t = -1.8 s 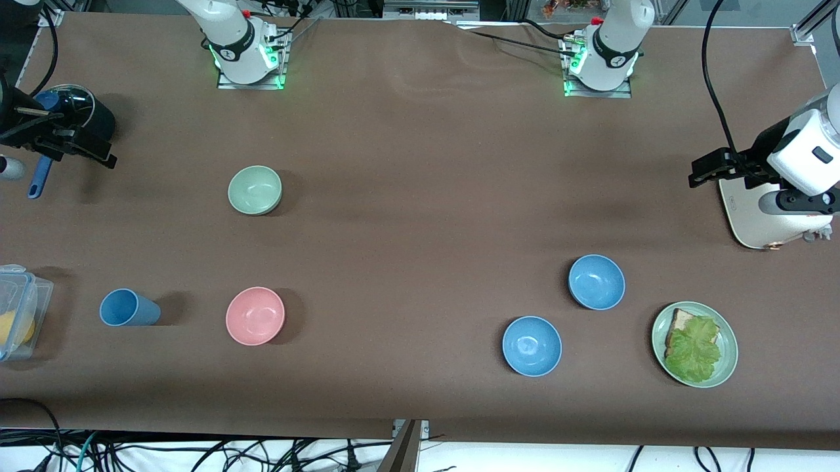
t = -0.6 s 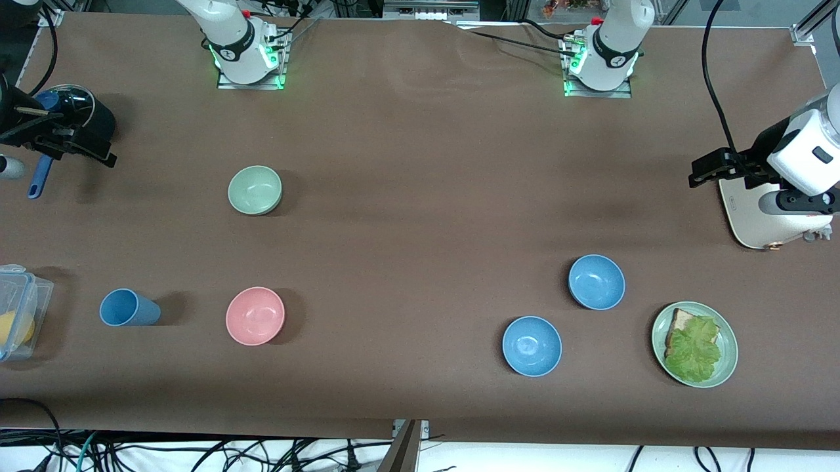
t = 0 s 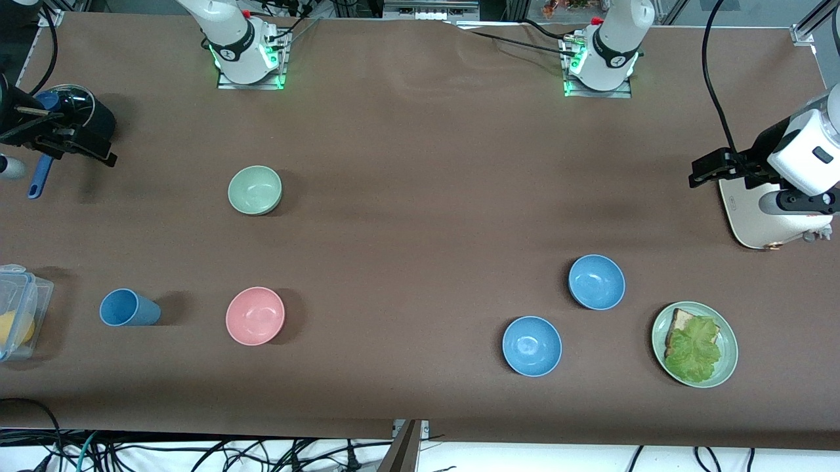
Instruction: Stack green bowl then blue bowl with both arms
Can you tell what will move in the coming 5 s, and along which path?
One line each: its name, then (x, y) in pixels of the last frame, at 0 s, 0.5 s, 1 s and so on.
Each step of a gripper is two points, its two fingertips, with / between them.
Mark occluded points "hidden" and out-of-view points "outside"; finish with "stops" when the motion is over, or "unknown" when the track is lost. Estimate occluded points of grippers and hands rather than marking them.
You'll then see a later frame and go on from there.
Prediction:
green bowl: (255, 190) (255, 190) (255, 190) (255, 190) (255, 190) (255, 190) (255, 190) (255, 190) (257, 191) (260, 192) (283, 195)
robot's right gripper: (64, 155)/(112, 162) (64, 155)/(112, 162) (64, 155)/(112, 162) (64, 155)/(112, 162) (65, 154)/(112, 161) (73, 150)/(120, 157) (133, 172)/(174, 177) (189, 191)/(223, 194) (222, 192)/(247, 193) (235, 195)/(237, 195) (251, 198)/(253, 198)

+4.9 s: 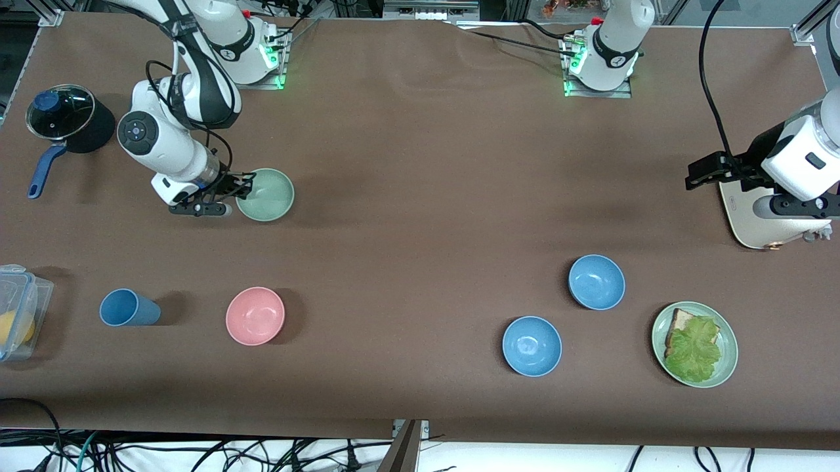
green bowl: (265, 194) (369, 198) (410, 210) (414, 211) stops
blue bowl: (596, 282) (596, 282) (596, 282) (596, 282) (596, 282) (596, 282) (591, 276) (558, 261) (480, 229) (429, 206) (423, 207)
robot's left gripper: (688, 184)/(739, 185) (687, 189)/(737, 190) (651, 211)/(696, 212) (618, 254)/(658, 255) (603, 274)/(640, 276) (603, 281)/(633, 285) (611, 283)/(616, 284) (589, 265)/(591, 266) (488, 225)/(490, 225) (449, 204)/(451, 205) (438, 206)/(445, 206)
robot's right gripper: (243, 197)/(244, 197) (345, 193)/(346, 193) (390, 205)/(392, 205) (385, 209)/(402, 215) (288, 213)/(323, 229) (129, 193)/(176, 201) (46, 187)/(96, 185) (58, 169)/(109, 165) (50, 160)/(100, 161) (59, 158)/(107, 159) (60, 158)/(107, 159)

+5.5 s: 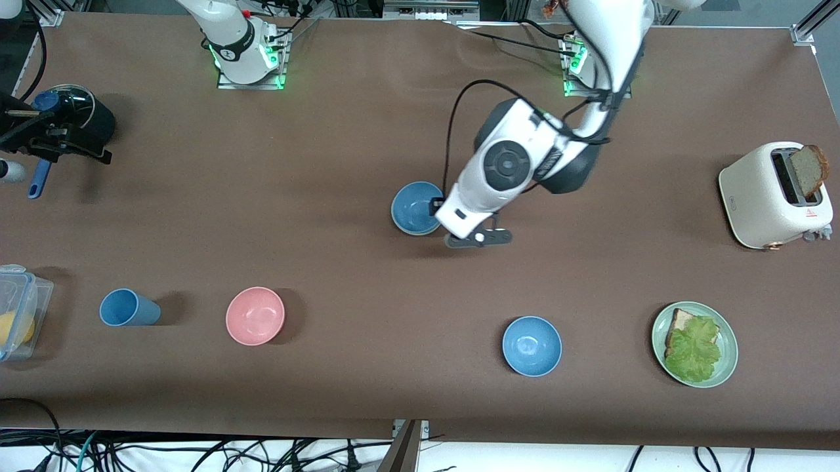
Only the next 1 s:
robot's left gripper: (439, 212)/(472, 210) (546, 240)/(589, 233) (672, 225)/(717, 219)

